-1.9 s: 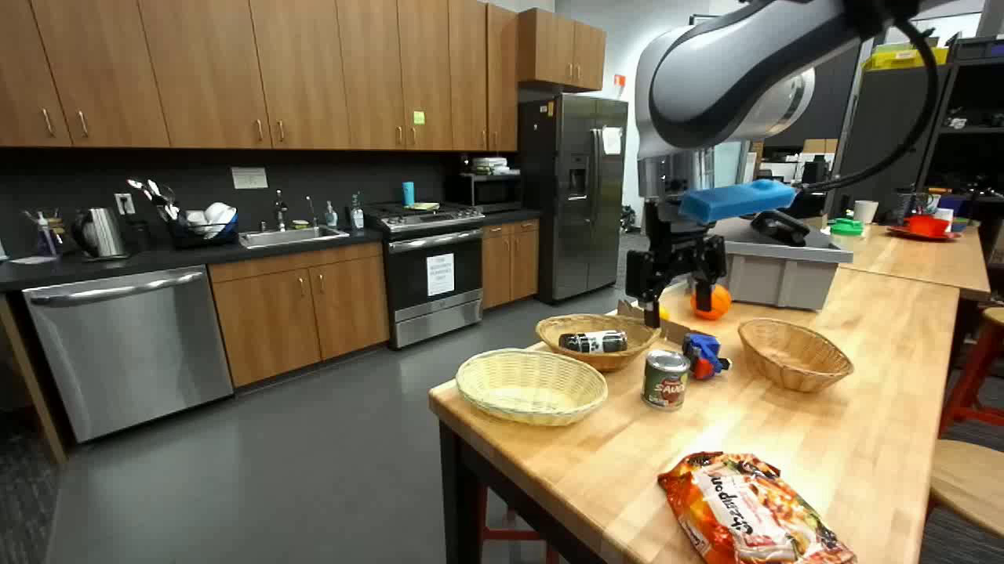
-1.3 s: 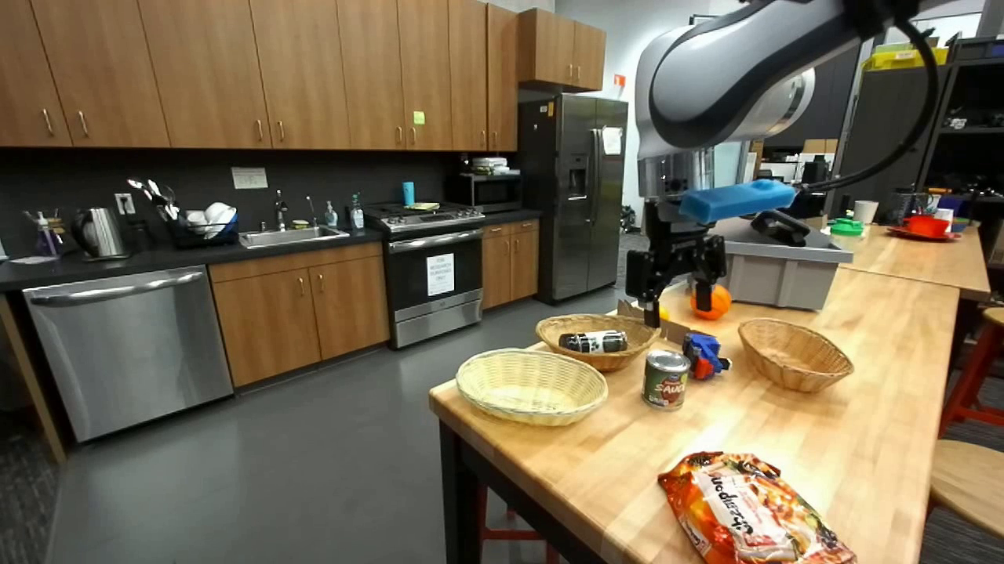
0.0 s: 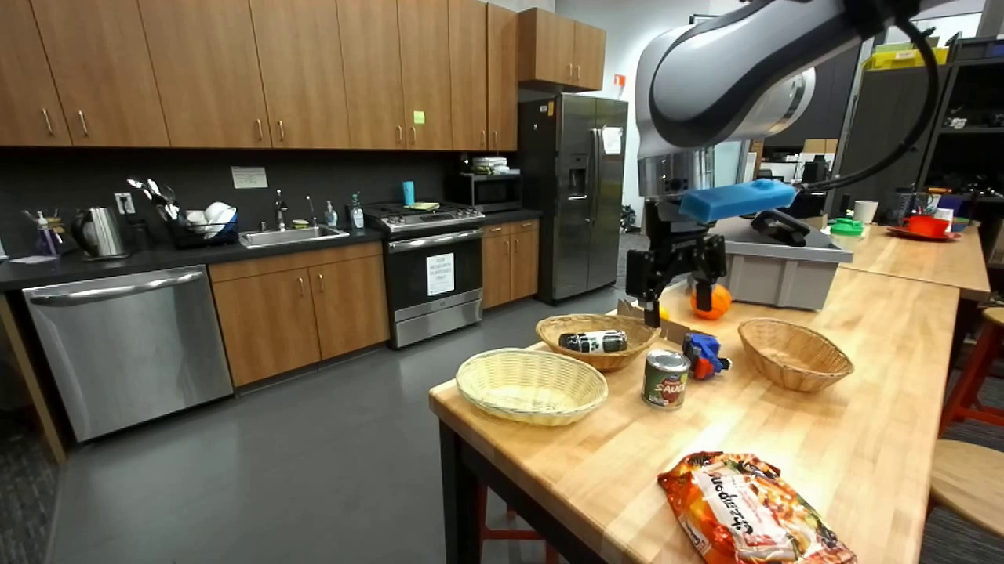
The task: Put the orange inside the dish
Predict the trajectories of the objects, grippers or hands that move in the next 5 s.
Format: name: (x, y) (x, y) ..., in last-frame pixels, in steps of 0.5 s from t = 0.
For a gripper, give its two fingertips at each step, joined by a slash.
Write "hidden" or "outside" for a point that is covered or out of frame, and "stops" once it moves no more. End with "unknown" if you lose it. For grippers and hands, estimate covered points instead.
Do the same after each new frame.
gripper: (702, 312)/(655, 327) (702, 312)/(655, 327) (702, 312)/(655, 327) (702, 313)/(655, 328) (716, 296)/(674, 321) (729, 271)/(689, 297) (702, 258)/(663, 279) (693, 247)/(655, 264) (711, 260)/(673, 275) (685, 275)/(648, 287) (679, 291)/(643, 303)

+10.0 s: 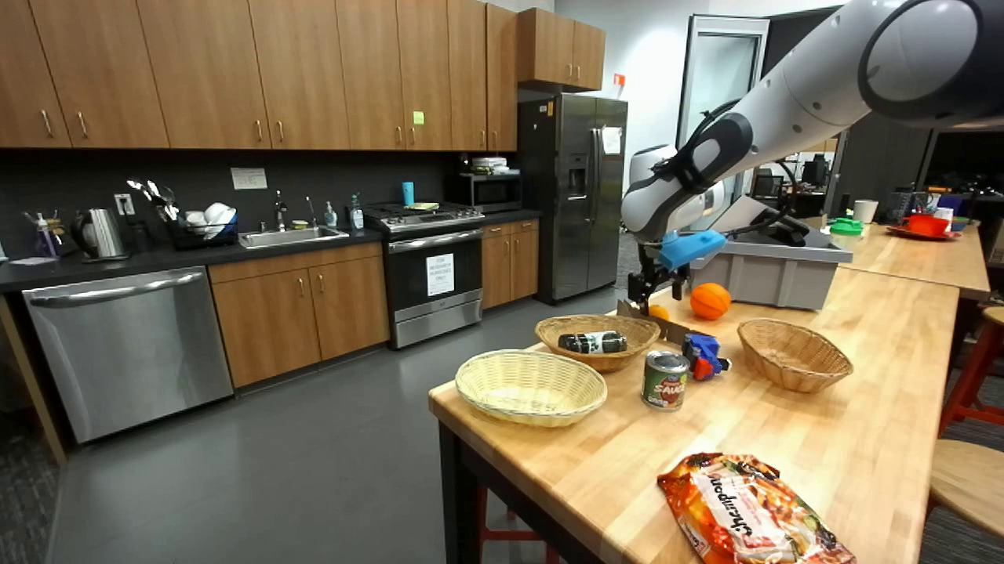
gripper: (676, 300)/(647, 315) (676, 299)/(647, 314) (668, 309)/(639, 323) (668, 310)/(639, 325) (685, 321)/(655, 335) (684, 320)/(655, 335) (678, 319)/(651, 332) (667, 321)/(649, 330) (667, 319)/(649, 327) (662, 313)/(645, 323) (652, 311)/(635, 322)

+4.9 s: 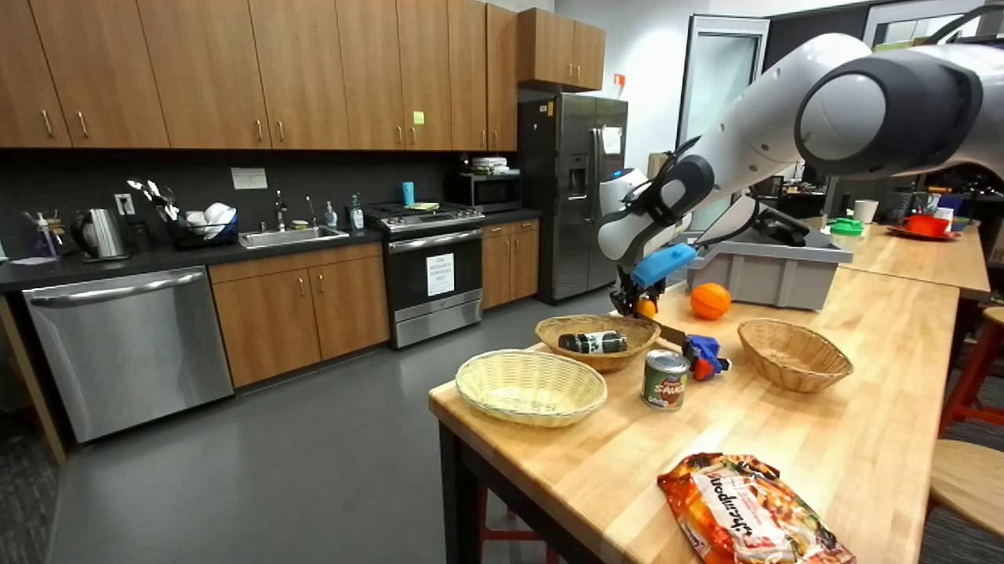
small orange: (645, 310) (644, 314) (651, 318) (666, 321) (701, 309) (735, 302) (753, 332) (757, 349) (745, 350) (733, 352) (722, 333)
cardboard strip: (654, 327) (656, 331) (662, 335) (676, 338) (712, 332) (741, 329) (748, 351) (748, 366) (741, 373) (734, 379) (722, 357)
brown wicker basket: (794, 354) (794, 354) (794, 354) (794, 354) (794, 354) (797, 352) (805, 346) (801, 342) (783, 341) (764, 339) (759, 337)
blue and red toy: (704, 357) (704, 357) (704, 357) (704, 357) (704, 357) (704, 357) (704, 357) (699, 356) (689, 354) (678, 351) (670, 349)
gripper: (654, 312)/(636, 323) (654, 315)/(636, 327) (661, 326)/(641, 337) (674, 328)/(653, 339) (716, 311)/(695, 323) (753, 291)/(730, 305) (771, 338)/(744, 350) (791, 363)/(761, 373) (796, 371)/(765, 381) (761, 361)/(733, 371) (723, 338)/(700, 350)

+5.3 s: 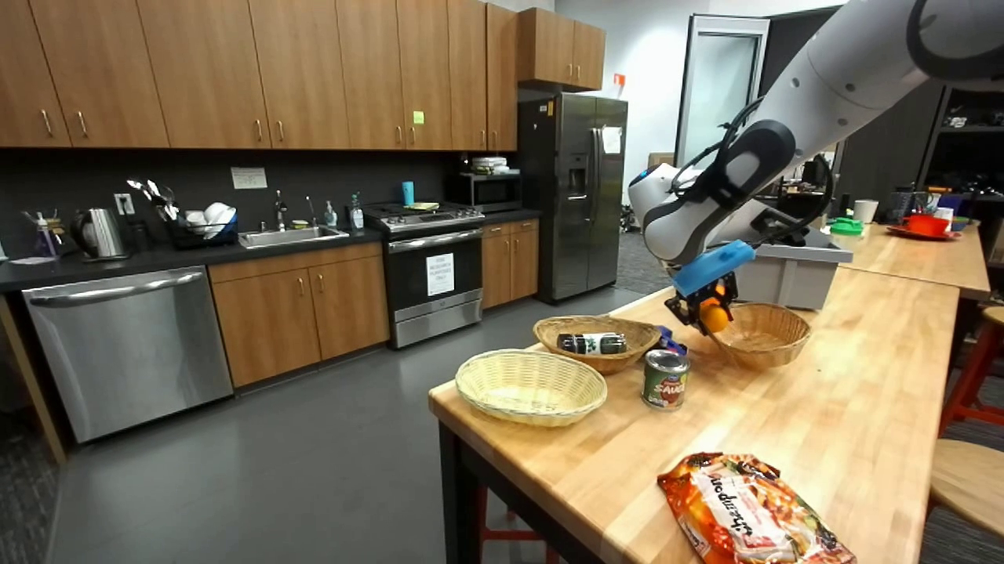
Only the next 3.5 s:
small orange: (714, 316) (735, 309) (755, 302) (774, 316) hidden hidden hidden (806, 354)
cardboard strip: (714, 337) (735, 334) (747, 324) (769, 340) (798, 346) (787, 345) (770, 344) (761, 343)
brown wicker basket: (758, 335) (778, 343) stops
gripper: (728, 321)/(705, 334) (755, 313)/(731, 327) (774, 305)/(748, 318) (794, 316)/(766, 329) (818, 337)/(784, 352) (815, 328)/(768, 349) (797, 303)/(754, 327) (747, 285)/(707, 308)

